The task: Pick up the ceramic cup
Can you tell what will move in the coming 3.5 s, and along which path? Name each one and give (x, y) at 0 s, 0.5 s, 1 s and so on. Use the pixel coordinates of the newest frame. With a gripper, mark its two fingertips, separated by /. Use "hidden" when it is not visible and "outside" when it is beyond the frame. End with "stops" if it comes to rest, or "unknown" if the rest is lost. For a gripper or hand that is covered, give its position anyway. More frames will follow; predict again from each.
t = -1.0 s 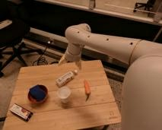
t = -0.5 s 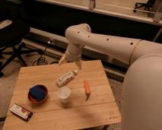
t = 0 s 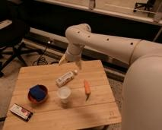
robot's right gripper: (60, 66)/(78, 69) (60, 66)/(78, 69) (60, 66)/(78, 69) (60, 66)/(78, 69) (62, 72)/(80, 74) (66, 85)/(84, 87) (62, 90)/(80, 91) (65, 96)/(77, 96)

